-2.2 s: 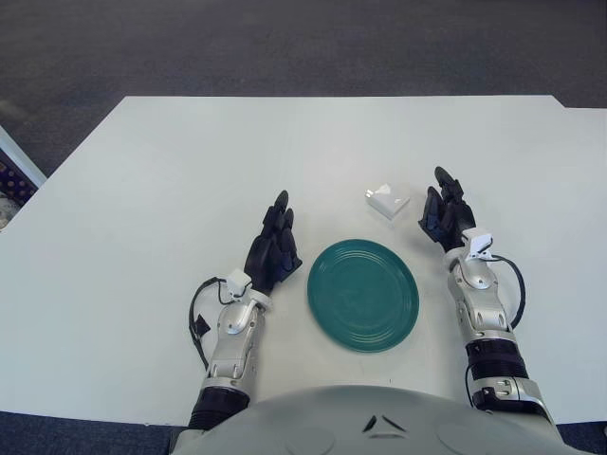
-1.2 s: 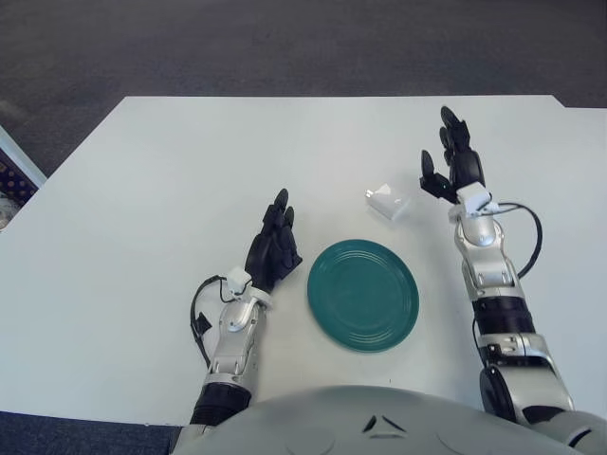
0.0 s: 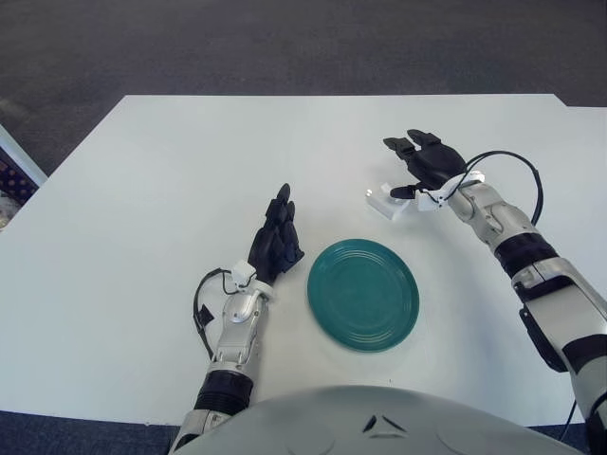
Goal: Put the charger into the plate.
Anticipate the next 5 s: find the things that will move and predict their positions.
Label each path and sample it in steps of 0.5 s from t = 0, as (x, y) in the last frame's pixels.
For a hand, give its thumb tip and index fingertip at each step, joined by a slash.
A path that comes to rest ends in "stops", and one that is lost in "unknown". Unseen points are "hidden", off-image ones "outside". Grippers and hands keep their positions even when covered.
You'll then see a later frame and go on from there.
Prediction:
white charger: (388, 201) (388, 201) (388, 201) (388, 201) (388, 201) (388, 201) (388, 201) (388, 197) (391, 195) (395, 193) (404, 197)
right robot hand: (391, 193)/(384, 141) (394, 203)/(384, 151) (392, 205)/(382, 155) (390, 211)/(377, 161) (388, 219)/(370, 168) (389, 225)/(369, 174) (391, 231)/(370, 180) (393, 227)/(373, 177) (395, 224)/(377, 175) (397, 221)/(383, 174) (397, 216)/(392, 181)

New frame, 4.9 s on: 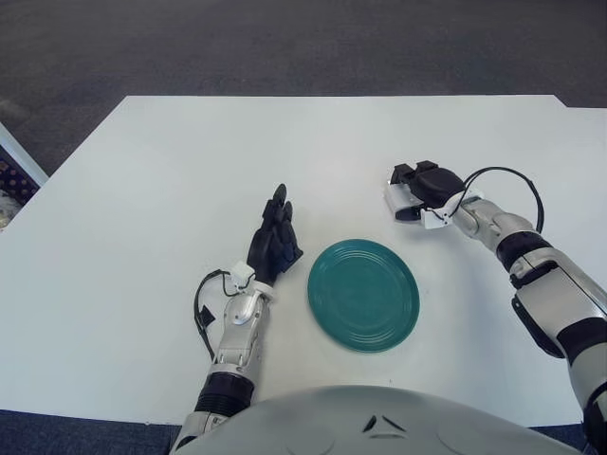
white charger: (403, 197) (405, 198) (405, 198) (414, 164) (414, 148) (397, 158) (378, 189) (369, 222) (368, 252) (373, 273) (375, 282)
right robot hand: (396, 216)/(392, 181) (398, 216)/(394, 181) (398, 216)/(395, 181) (405, 185)/(403, 146) (404, 172)/(401, 128) (389, 184)/(383, 137) (375, 217)/(360, 168) (371, 250)/(348, 202) (374, 278)/(344, 234) (384, 297)/(348, 257) (388, 305)/(350, 267)

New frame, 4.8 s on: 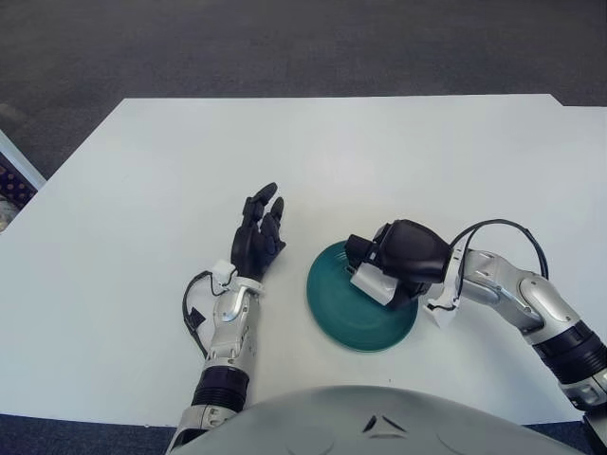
white charger: (376, 282) (374, 283) (344, 294) (333, 304) (334, 310) (343, 305) (347, 300) stops
left robot hand: (281, 198)/(275, 184) (281, 198)/(275, 184) (271, 201)/(266, 187) (267, 202)/(261, 188) (269, 201)/(261, 187) (273, 198)/(267, 184) (273, 198)/(267, 184) (270, 198)/(265, 184) (270, 198)/(264, 183) (267, 198)/(260, 184) (265, 196)/(257, 182)
right robot hand: (389, 304)/(350, 266) (387, 307)/(349, 267) (375, 302)/(339, 249) (370, 299)/(331, 237) (372, 281)/(333, 216) (403, 191)/(393, 133) (432, 191)/(424, 153) (427, 191)/(435, 176) stops

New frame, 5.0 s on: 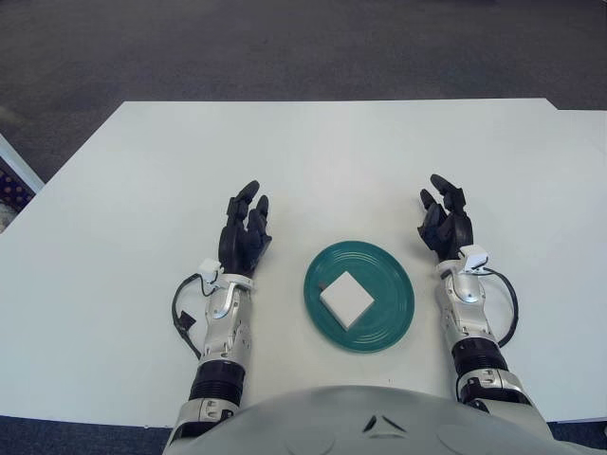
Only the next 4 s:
left robot hand: (265, 196)/(257, 182) (271, 191)/(266, 175) (265, 182)/(262, 168) (262, 174)/(261, 161) (265, 172)/(263, 160) (268, 183)/(262, 170) (268, 198)/(263, 183) (268, 213)/(264, 196) (268, 222)/(265, 204)
right robot hand: (423, 191)/(432, 175) (419, 188)/(428, 173) (423, 183)/(431, 168) (426, 181)/(433, 166) (425, 182)/(431, 167) (425, 182)/(433, 167) (421, 196)/(429, 180) (418, 210)/(424, 193) (415, 218)/(422, 200)

